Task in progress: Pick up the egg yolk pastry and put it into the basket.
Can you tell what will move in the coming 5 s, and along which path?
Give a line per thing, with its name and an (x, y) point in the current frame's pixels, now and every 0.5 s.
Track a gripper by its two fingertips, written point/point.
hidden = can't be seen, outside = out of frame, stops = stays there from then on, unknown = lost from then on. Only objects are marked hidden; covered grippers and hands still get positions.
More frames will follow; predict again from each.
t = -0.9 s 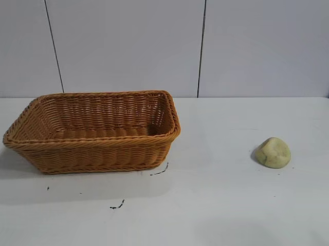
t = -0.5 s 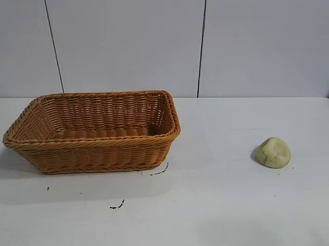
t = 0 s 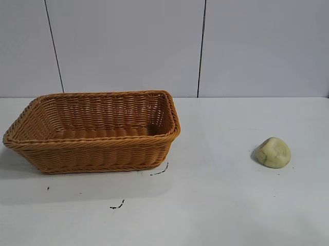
pale yellow egg yolk pastry: (273, 153) (273, 153) (273, 153) (273, 153) (273, 153) (273, 153) (273, 153) (274, 143) (274, 78) (215, 53) (130, 79)
robot's right gripper: outside outside (309, 100)/outside (282, 127)/(315, 128) (270, 127)/(302, 128) (261, 137)/(291, 135) (254, 153)/(282, 152) (265, 150)/(272, 150) (268, 71)/(274, 71) (212, 52)/(217, 52) (116, 79)/(122, 79)

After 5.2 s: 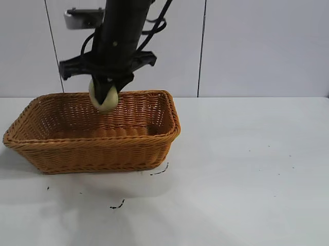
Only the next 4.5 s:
pale yellow egg yolk pastry: (104, 95) (106, 131) stops
robot's right gripper: (97, 98)/(103, 97) (94, 131)/(108, 127) (84, 88)/(113, 82) (181, 71)/(204, 68) (250, 61)/(275, 61) (282, 40)/(312, 40) outside outside stops

